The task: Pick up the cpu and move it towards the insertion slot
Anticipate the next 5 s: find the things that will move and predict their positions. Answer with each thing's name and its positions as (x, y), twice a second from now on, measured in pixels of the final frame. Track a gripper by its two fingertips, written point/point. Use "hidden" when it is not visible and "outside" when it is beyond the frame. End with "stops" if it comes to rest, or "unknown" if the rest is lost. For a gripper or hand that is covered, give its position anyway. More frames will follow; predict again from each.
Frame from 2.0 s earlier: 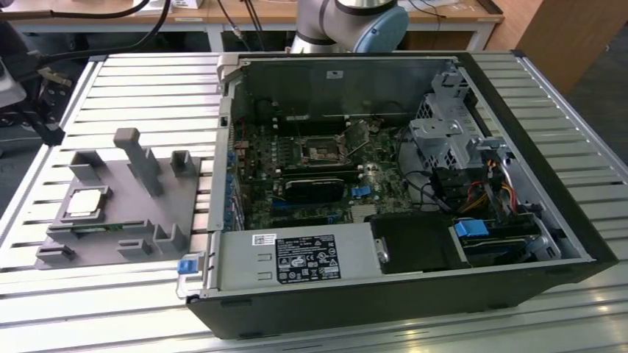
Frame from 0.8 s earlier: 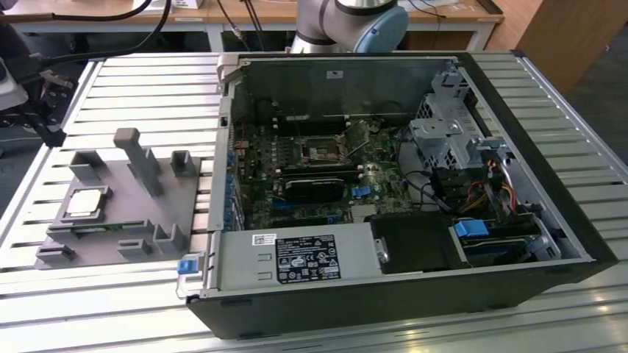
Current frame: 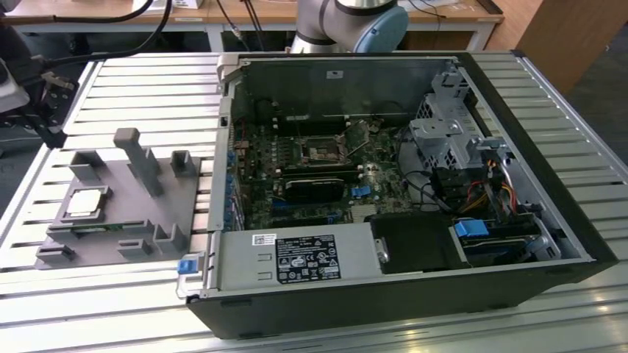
gripper: (58, 142)/(57, 142) (58, 143)/(58, 143) (59, 145)/(59, 145) (60, 146)/(59, 146) (61, 148)/(60, 148) (62, 149)/(61, 149) (62, 150)/(62, 150) (64, 152)/(63, 152) (67, 153)/(62, 153) (75, 154)/(55, 155) (80, 154)/(46, 156)

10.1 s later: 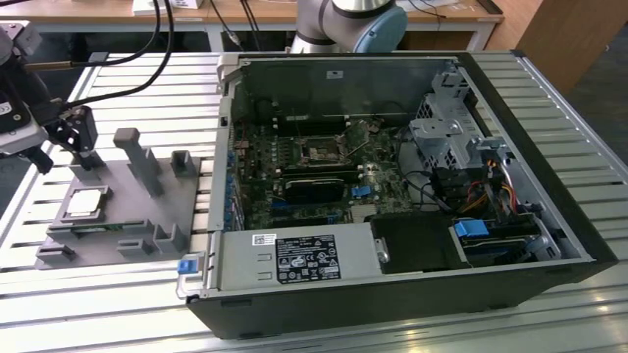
gripper: (87, 165)/(49, 168) (87, 166)/(49, 169) (88, 167)/(51, 170) (90, 169)/(52, 172) (90, 172)/(53, 174) (89, 174)/(52, 176) (90, 175)/(53, 177) (91, 177)/(55, 179) (92, 178)/(56, 181) stops

